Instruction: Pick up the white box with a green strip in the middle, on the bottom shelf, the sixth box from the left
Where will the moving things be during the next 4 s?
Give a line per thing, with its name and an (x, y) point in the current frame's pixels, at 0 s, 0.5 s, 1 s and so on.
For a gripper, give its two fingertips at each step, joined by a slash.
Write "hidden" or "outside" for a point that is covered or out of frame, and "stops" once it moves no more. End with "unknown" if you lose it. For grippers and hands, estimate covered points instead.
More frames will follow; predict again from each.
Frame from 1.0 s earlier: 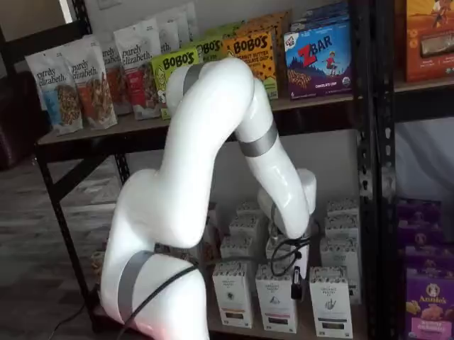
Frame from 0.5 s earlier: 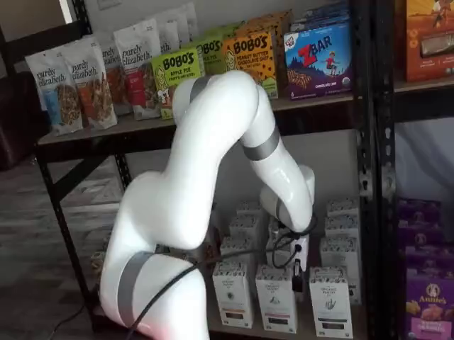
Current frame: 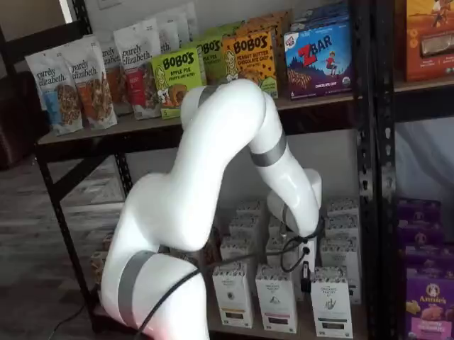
white box with green strip: (331, 302) (331, 302) (331, 302) (331, 302) (331, 303) (331, 305) (327, 312) (315, 322) (297, 322)
gripper: (306, 288)/(308, 262) (310, 290)/(312, 264) (316, 294)/(317, 269) (318, 297)/(319, 272) (321, 296)/(321, 275) (320, 294)/(320, 277) (317, 301)/(318, 285) (303, 310)/(304, 293) (284, 311)/(286, 293)

